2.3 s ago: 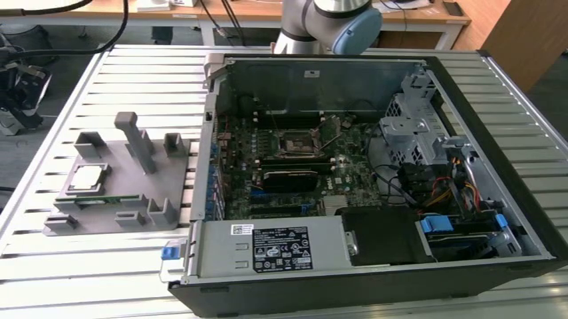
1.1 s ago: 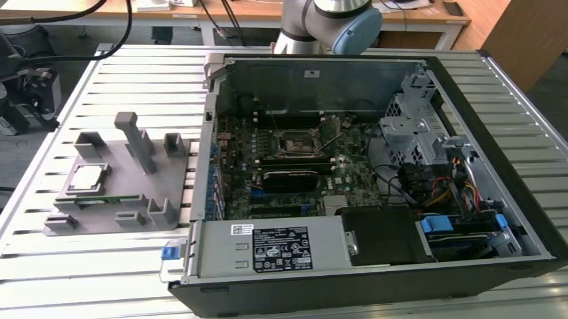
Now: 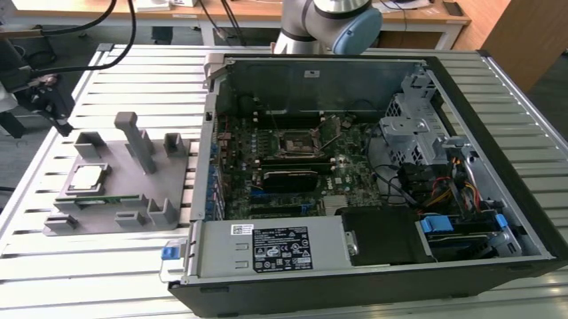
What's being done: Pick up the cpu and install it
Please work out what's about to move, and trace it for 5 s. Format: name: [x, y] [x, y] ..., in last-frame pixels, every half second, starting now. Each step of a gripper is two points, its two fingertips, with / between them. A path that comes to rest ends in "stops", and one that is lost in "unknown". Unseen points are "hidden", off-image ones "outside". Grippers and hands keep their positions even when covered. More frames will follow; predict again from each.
gripper: [70, 136]/[28, 137] [73, 140]/[32, 141] [75, 143]/[35, 144] [77, 144]/[36, 145] [78, 146]/[38, 147] [82, 148]/[42, 149] [84, 151]/[45, 152] [86, 152]/[47, 154] [87, 154]/[48, 156] [88, 156]/[50, 158] [90, 158]/[52, 160]

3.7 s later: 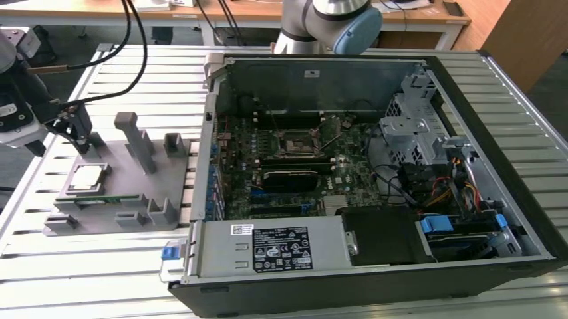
gripper: [86, 153]/[47, 155] [88, 155]/[49, 157] [89, 157]/[51, 159] [90, 159]/[53, 161] [92, 161]/[54, 162] [93, 162]/[56, 164] [94, 164]/[58, 166] [96, 166]/[60, 168] [98, 168]/[62, 170] stops

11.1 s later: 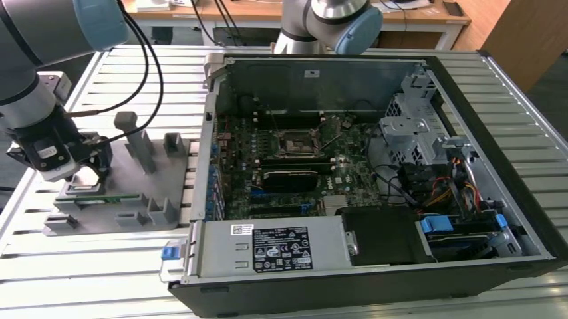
square silver CPU: [85, 177] [85, 177] [85, 177] [85, 177] [84, 175] [82, 173] [81, 172] [80, 171] stops
gripper: [105, 178]/[74, 180] [105, 179]/[74, 180] [104, 179]/[74, 180] [102, 179]/[77, 181] [101, 178]/[76, 179] [99, 176]/[74, 177] [98, 174]/[72, 175] [97, 173]/[71, 174] stops

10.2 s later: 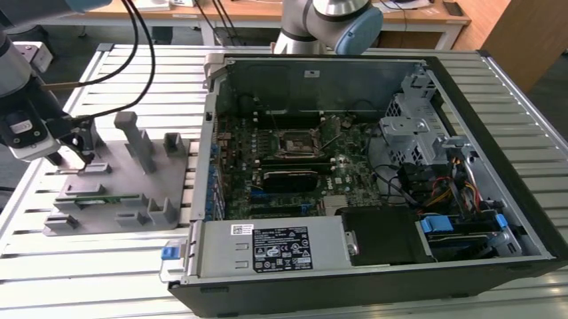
square silver CPU: [72, 160] [71, 159] [70, 158] [69, 157] [67, 156] [66, 154] [64, 153] [63, 151] [61, 148] [60, 146] [58, 144]
gripper: [90, 163]/[63, 164] [89, 162]/[62, 163] [89, 161]/[61, 162] [88, 160]/[60, 161] [86, 158]/[59, 159] [85, 157]/[58, 158] [84, 155]/[57, 156] [83, 153]/[55, 154] [81, 151]/[53, 152] [80, 149]/[51, 150] [78, 146]/[50, 147]

